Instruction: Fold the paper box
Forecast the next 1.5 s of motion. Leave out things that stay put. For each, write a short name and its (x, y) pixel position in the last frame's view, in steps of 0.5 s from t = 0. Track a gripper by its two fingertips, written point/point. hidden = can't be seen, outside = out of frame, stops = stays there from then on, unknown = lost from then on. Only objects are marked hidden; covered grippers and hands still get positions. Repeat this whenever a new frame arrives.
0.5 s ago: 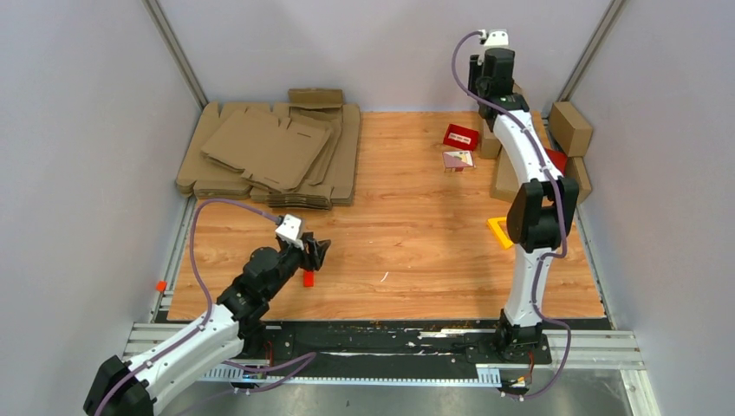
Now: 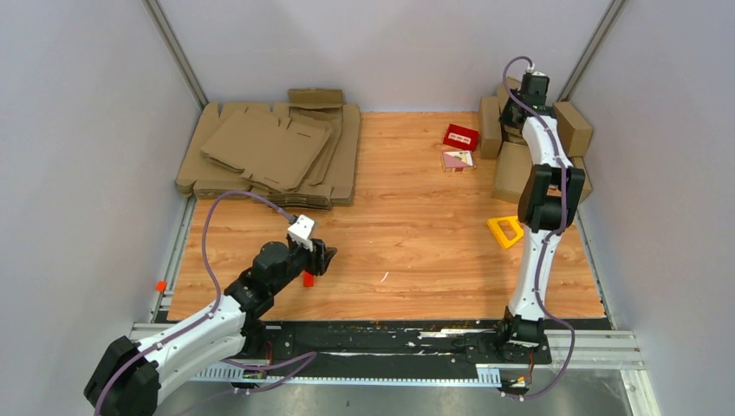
robot's right gripper: (505, 119)/(507, 119) (492, 119)/(494, 120) (482, 129)/(515, 137) (470, 202)/(503, 206)

